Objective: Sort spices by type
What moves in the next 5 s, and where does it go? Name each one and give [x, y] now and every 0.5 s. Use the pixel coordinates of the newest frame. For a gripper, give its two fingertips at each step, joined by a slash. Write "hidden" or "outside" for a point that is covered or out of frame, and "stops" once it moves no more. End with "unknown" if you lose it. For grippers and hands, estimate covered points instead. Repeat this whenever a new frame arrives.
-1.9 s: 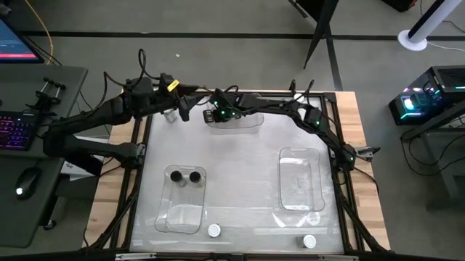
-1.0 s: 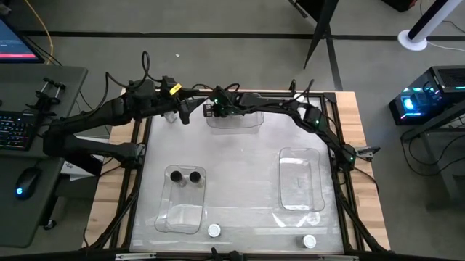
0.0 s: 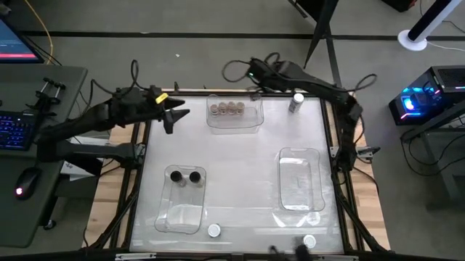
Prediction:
white-capped spice bottle: [296, 103] [296, 103] [296, 103] [296, 103] [296, 103] [295, 104] [298, 105] [297, 138] [296, 157] hidden hidden
robot's left gripper: [185, 102]/[189, 110] [191, 104]/[194, 113] [192, 101]/[196, 108] [192, 97]/[195, 103] [192, 97]/[195, 103] [191, 97]/[195, 103] [191, 96]/[195, 103] [192, 89]/[197, 96] stops
robot's right gripper: [265, 87]/[265, 87] [307, 96]/[308, 96] [292, 97]/[303, 91] [292, 100]/[304, 93] [291, 105]/[303, 98] [293, 107]/[301, 102] [298, 108]/[304, 104] [303, 150]/[312, 148] [290, 163]/[299, 162] [283, 165]/[292, 164] [279, 165]/[293, 165]

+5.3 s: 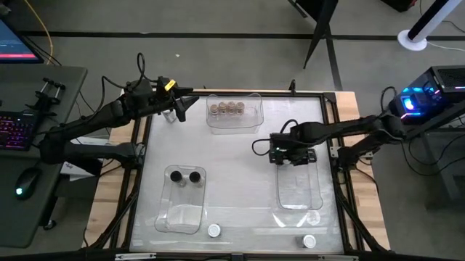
white-capped spice bottle: [169, 114] [169, 114] [169, 114] [168, 114] [166, 116] [165, 117] [161, 122] [160, 124] [173, 113] [211, 125] [254, 144]
robot's left gripper: [194, 89]/[199, 96] [184, 95]/[190, 100] [160, 101]/[168, 107] [161, 102]/[170, 106] [162, 104]/[170, 108] [161, 106]/[169, 110] [157, 116]/[165, 120] [158, 119]/[163, 122] [169, 115]/[175, 118] [203, 98]/[207, 102] [264, 134]/[265, 141]
robot's right gripper: [279, 165]/[293, 165] [276, 131]/[287, 133] [269, 110]/[278, 110] [264, 115]/[273, 114] [263, 116]/[273, 114] [263, 115]/[273, 114] [264, 114]/[274, 112] [264, 114]/[274, 112] [264, 114]/[274, 112] [267, 102]/[275, 101] [293, 81]/[299, 81]

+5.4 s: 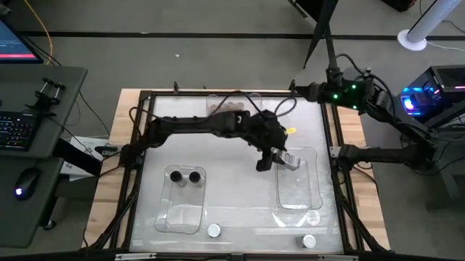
white-capped spice bottle: [288, 159] [277, 169] [273, 175] [279, 174] [277, 169] [271, 166] [266, 165] [264, 167] [263, 169] hidden hidden
clear plastic tray: [299, 178] [299, 178] [299, 178] [298, 178] [292, 177] [282, 177] [278, 177] [275, 177] [272, 177] [268, 176] [264, 176]
robot's left gripper: [285, 151]/[284, 159] [271, 163]/[269, 171] [271, 171]/[268, 179] [280, 167]/[277, 175] [274, 162]/[271, 170] [272, 159]/[269, 167] [265, 161]/[263, 169] [263, 162]/[262, 170] [259, 163]/[258, 172] [256, 163]/[255, 172] [253, 163]/[252, 173]
robot's right gripper: [294, 87]/[300, 87] [319, 138]/[329, 137] [327, 173]/[327, 173] [320, 175]/[320, 175] [312, 170]/[312, 170] [300, 170]/[300, 170] [298, 159]/[298, 159] [301, 148]/[301, 148] stops

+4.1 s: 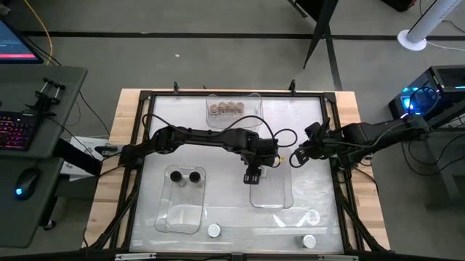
white-capped spice bottle: [262, 170] hidden hidden hidden hidden hidden [237, 165] stops
clear plastic tray: [271, 177] [267, 176] [263, 176] [255, 173] stops
robot's left gripper: [259, 163]/[258, 172] [256, 163]/[255, 172] [252, 163]/[251, 173] [244, 158]/[243, 168] [242, 158]/[242, 168] [242, 156]/[242, 169] [245, 156]/[245, 171] [254, 151]/[254, 167] [233, 153]/[233, 171] [235, 149]/[236, 159] [235, 158]/[235, 158]

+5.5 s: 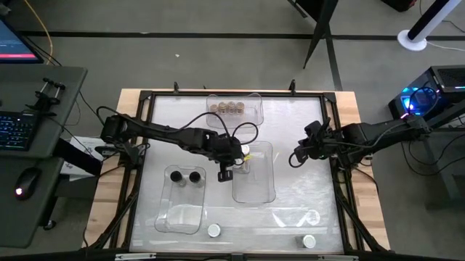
white-capped spice bottle: [240, 165] [243, 166] [250, 169] [251, 169] [251, 169] [251, 169] [251, 169] hidden [253, 157] [248, 146] [243, 144]
robot's left gripper: [235, 162]/[235, 162] [236, 163]/[236, 163] [238, 163]/[238, 163] [226, 146]/[226, 146] [215, 147]/[215, 147] [216, 149]/[216, 149] [216, 149]/[216, 149] [217, 148]/[217, 148] [222, 140]/[222, 142] [239, 132]/[238, 150] [240, 132]/[240, 151]
robot's right gripper: [299, 142]/[299, 142] [299, 142]/[299, 142] [295, 144]/[295, 144] [256, 167]/[257, 163] [256, 179]/[256, 166] [255, 171]/[255, 157] [257, 167]/[254, 154] [255, 166]/[253, 158] [261, 165]/[260, 155] [254, 149]/[256, 139] [248, 149]/[250, 139]

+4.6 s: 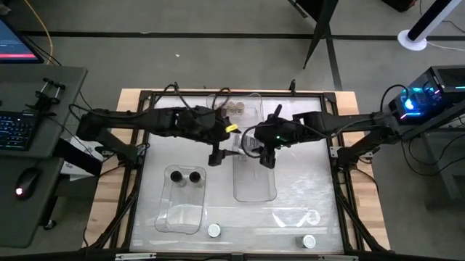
white-capped spice bottle: [247, 144] [242, 144] [238, 144] [238, 144] [237, 149] hidden hidden hidden hidden hidden [240, 162]
robot's left gripper: [241, 133]/[239, 152] [238, 130]/[239, 149] [240, 133]/[240, 152] [239, 137]/[239, 146] [235, 145]/[236, 153] [245, 155]/[244, 163] [237, 158]/[236, 166] [239, 153]/[237, 169] [231, 135]/[232, 152] [208, 126]/[214, 140] [198, 116]/[205, 130]
robot's right gripper: [253, 149]/[255, 140] [248, 150]/[250, 140] [245, 149]/[247, 138] [245, 148]/[246, 138] [270, 151]/[278, 133] [282, 137]/[295, 122] [280, 137]/[293, 123] [280, 137]/[293, 123] [280, 162]/[287, 146] [297, 223]/[298, 205] [303, 259]/[301, 235]

